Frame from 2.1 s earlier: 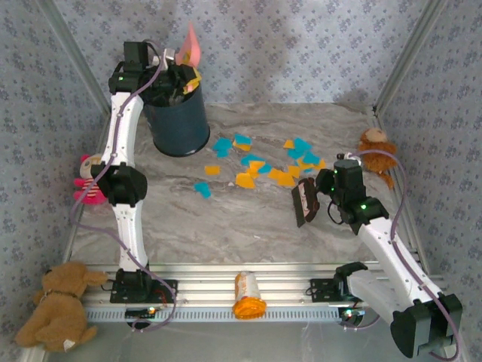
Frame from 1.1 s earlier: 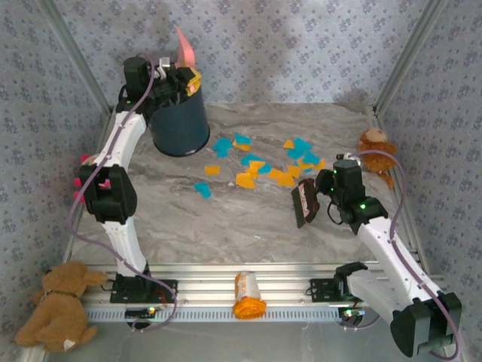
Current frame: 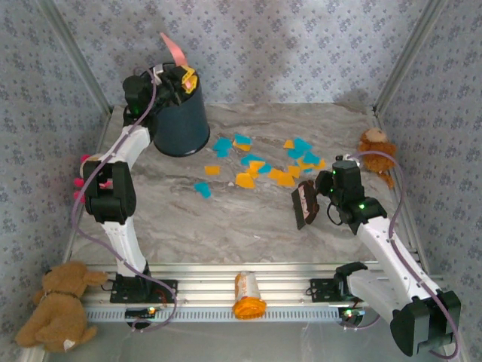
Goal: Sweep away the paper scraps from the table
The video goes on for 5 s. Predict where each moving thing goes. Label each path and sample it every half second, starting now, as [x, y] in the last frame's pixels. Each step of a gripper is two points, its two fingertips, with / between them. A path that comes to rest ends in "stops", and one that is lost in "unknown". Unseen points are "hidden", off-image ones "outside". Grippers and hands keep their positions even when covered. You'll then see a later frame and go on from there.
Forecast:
pink dustpan: [178, 57] [177, 54] [176, 58] [177, 93] [177, 122] [172, 125] [172, 125] [173, 126] [173, 127] stops
brown hand brush: [307, 201] [304, 200] [296, 196] [265, 183] [234, 171] [211, 169] [221, 171] [245, 180] [264, 187] [264, 190] [264, 192]
blue paper scrap: [203, 189] [203, 189] [203, 189] [203, 189] [203, 189] [203, 189] [207, 191] [231, 199] [251, 205] [255, 203] [259, 201]
robot's left gripper: [195, 76]/[193, 71] [194, 74]/[191, 68] [189, 80]/[190, 75] [182, 123]/[187, 122] [176, 159]/[181, 159] [169, 158]/[175, 159] [168, 158]/[174, 159] [168, 158]/[174, 159] [170, 159]/[176, 160] stops
robot's right gripper: [322, 176]/[328, 179] [322, 176]/[328, 179] [315, 173]/[321, 176] [289, 158]/[294, 160] [248, 142]/[253, 145] [228, 143]/[232, 147] [236, 147]/[241, 150] [262, 155]/[267, 158] [283, 163]/[288, 166] [267, 159]/[272, 161] [257, 171]/[262, 172]

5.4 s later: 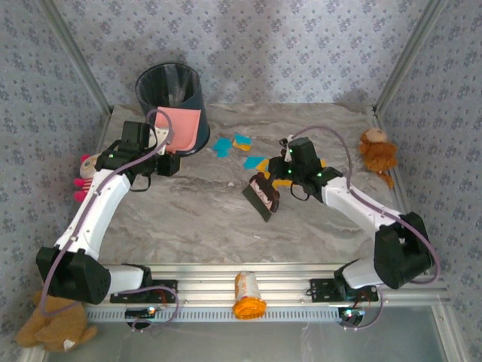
pink dustpan: [176, 131] [193, 141] [219, 167] [233, 190] [238, 195] [241, 200] stops
brown hand brush: [264, 194] [280, 190] [295, 187] [307, 185] [306, 184] [302, 184] [289, 187] [277, 189] [277, 188] [276, 190] [269, 192]
blue paper scrap: [262, 200] [274, 197] [274, 197] [274, 197] [274, 197] [274, 197] [269, 199] [263, 202] [263, 202] [263, 203] [255, 206]
small orange paper scrap: hidden [261, 179] [261, 179] [261, 179] [261, 179] [260, 181] [252, 185] [250, 186] [250, 186] [250, 186] [246, 188]
orange paper scrap: [273, 183] hidden [271, 183] [271, 183] [271, 183] [269, 184] [258, 186] [252, 186] [252, 186] [252, 186] [247, 188]
orange paper scrap: [285, 179] [285, 179] hidden [285, 179] [285, 179] [282, 180] [267, 183] [254, 182] [254, 182] [253, 182] [249, 184]
robot's left gripper: [172, 163]/[177, 163] [183, 168]/[188, 170] [199, 191]/[203, 195] [205, 208]/[208, 212] [212, 208]/[214, 213] stops
robot's right gripper: [271, 164]/[277, 165] [285, 165]/[291, 166] [304, 163]/[311, 164] [310, 160]/[317, 160] [305, 158]/[312, 157] [295, 162]/[302, 160] [282, 166]/[289, 164] [273, 170]/[279, 168] [285, 165]/[292, 164] [282, 166]/[288, 166] [271, 166]/[278, 166]

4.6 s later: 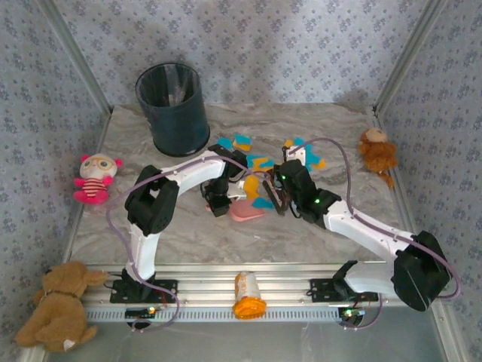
pink dustpan: [242, 203] [242, 203] [240, 201] [236, 197] [235, 196] [235, 196] [237, 198] [238, 198] stops
brown hand brush: [276, 190] [267, 192] [275, 186] [273, 171] [267, 171] [261, 181] [264, 177] [273, 178] [282, 180] [282, 183] [273, 189]
blue paper scrap: [263, 203] [253, 207] [249, 204] [245, 201] [244, 200] [246, 202] [248, 204] [249, 205] [250, 205] stops
small orange paper scrap: [250, 186] [246, 189] [239, 190] [234, 188] [233, 187] [232, 192] [233, 196] [234, 197] stops
orange paper scrap: [252, 186] [246, 189] [240, 187] [234, 184] [233, 183] [237, 193] [240, 197] stops
blue paper scrap: [254, 160] [254, 160] [254, 160] [252, 160] [250, 161] [244, 167] [244, 167] [245, 166] stops
orange paper scrap: [253, 183] [248, 185] [242, 183] [238, 182] [237, 182] [242, 191] [242, 195] stops
robot's right gripper: [279, 166]/[286, 166] [270, 167]/[277, 167] [278, 161]/[285, 161] [272, 145]/[278, 144] [261, 149]/[267, 147] [255, 159]/[261, 156] [264, 154]/[270, 152] [289, 149]/[296, 148] [286, 153]/[292, 152] [275, 161]/[281, 159] [265, 169]/[271, 166]

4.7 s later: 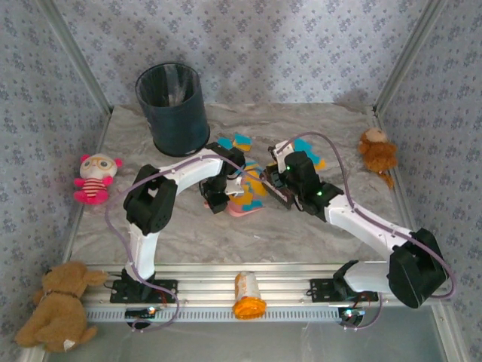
pink dustpan: [241, 198] [242, 198] [242, 198] [242, 199] [242, 200] [242, 200] [242, 201] [243, 199] [246, 189] [246, 172] [241, 146]
brown hand brush: [278, 186] [270, 190] [279, 187] [274, 188] [269, 189] [263, 189] [264, 191] [273, 187] [290, 188] [294, 188] [294, 189]
blue paper scrap: [252, 205] [253, 205] [253, 205] [253, 206] [253, 207] [253, 207] [253, 208] [253, 207] [257, 196] [260, 177] [255, 147]
small orange paper scrap: [236, 198] [236, 200] [236, 200] [236, 201] [236, 202] [236, 203] [236, 203] [236, 202] [239, 193] [238, 177] [233, 152]
orange paper scrap: [243, 198] [240, 201] [240, 201] [240, 202] [240, 203] [240, 204] [240, 205] [240, 204] [243, 194] [243, 178] [239, 152]
orange paper scrap: [246, 195] [246, 195] [246, 195] [246, 196] [246, 197] [245, 198] [246, 198] [246, 196] [251, 186] [252, 168] [245, 140]
robot's left gripper: [212, 207]/[214, 212] [213, 207]/[216, 212] [213, 208]/[216, 212] [213, 208]/[216, 213] [214, 209]/[216, 214] [213, 210]/[216, 214] [213, 210]/[216, 215] [213, 209]/[216, 213] [216, 204]/[219, 208] [220, 190]/[224, 194] [218, 176]/[222, 179]
robot's right gripper: [270, 165]/[277, 162] [266, 168]/[272, 165] [277, 166]/[284, 164] [273, 169]/[280, 168] [268, 167]/[275, 166] [262, 167]/[269, 167] [265, 167]/[272, 167] [276, 163]/[283, 163] [299, 163]/[306, 163] stops

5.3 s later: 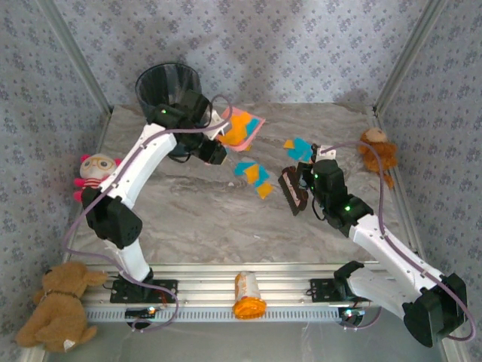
pink dustpan: [237, 130] [222, 103] [200, 83] [193, 77] [186, 71] [185, 70] [185, 71] [184, 68] [183, 64] [181, 63] [176, 62]
blue paper scrap: [251, 127] [235, 101] [211, 77] [198, 70] [185, 63] [180, 65] [177, 69] [178, 68] [177, 62] hidden hidden
small orange paper scrap: [230, 136] [217, 110] [196, 90] [188, 83] [179, 76] hidden hidden hidden hidden hidden hidden
orange paper scrap: [236, 135] [221, 109] [200, 89] [190, 82] [180, 75] [177, 76] [176, 78] hidden hidden hidden hidden
orange paper scrap: [240, 123] [224, 96] [200, 75] [190, 73] [180, 70] hidden hidden hidden hidden hidden hidden
robot's left gripper: [217, 158]/[222, 160] [210, 136]/[215, 137] [200, 117]/[205, 115] [194, 106]/[198, 103] [192, 100]/[195, 96] [194, 98]/[196, 93] [195, 98]/[196, 92] [197, 93]/[197, 87] [197, 86]/[197, 80] [196, 83]/[194, 76] [193, 79]/[190, 73]

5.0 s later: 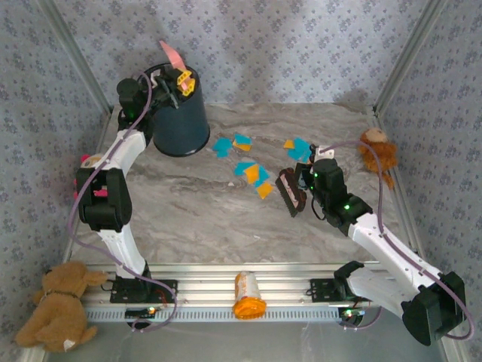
pink dustpan: [176, 62] [175, 61] [179, 63] [180, 69] [197, 109] [204, 145] [203, 150] [203, 156] [202, 161] [209, 168] [215, 173]
brown hand brush: [292, 190] [291, 190] [291, 190] [291, 190] [292, 192] [283, 184] [272, 179] [262, 174] [251, 170] [258, 170] [258, 167]
robot's left gripper: [193, 79]/[190, 73] [192, 79]/[189, 73] [189, 81]/[190, 75] [189, 103]/[193, 100] [191, 143]/[197, 143] [187, 175]/[192, 177] [181, 183]/[187, 186] [181, 186]/[187, 189] [184, 189]/[189, 192] [187, 191]/[192, 195] [195, 205]/[200, 209]
robot's right gripper: [300, 164]/[307, 165] [300, 164]/[307, 165] [300, 164]/[307, 165] [300, 164]/[306, 165] [300, 166]/[306, 167] [290, 159]/[296, 159] [270, 140]/[275, 142] [264, 139]/[269, 143] [271, 144]/[275, 148] [281, 151]/[286, 155] [281, 135]/[286, 137]

